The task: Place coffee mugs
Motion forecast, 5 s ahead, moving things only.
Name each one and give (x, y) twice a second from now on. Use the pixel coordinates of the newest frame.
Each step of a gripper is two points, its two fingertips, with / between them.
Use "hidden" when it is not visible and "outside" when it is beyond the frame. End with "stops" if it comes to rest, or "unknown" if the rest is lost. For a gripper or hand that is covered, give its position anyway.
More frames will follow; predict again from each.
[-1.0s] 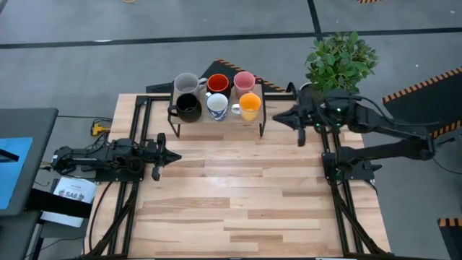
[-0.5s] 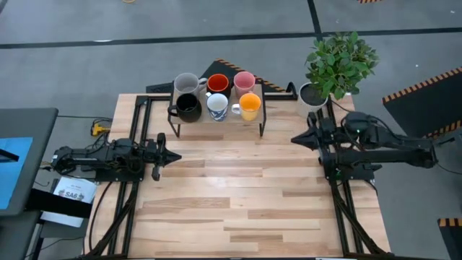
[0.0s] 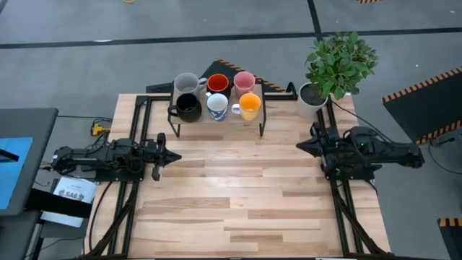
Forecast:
robot's right gripper: (297, 146)/(297, 146) (294, 153)/(294, 153) (291, 161)/(291, 161) stops

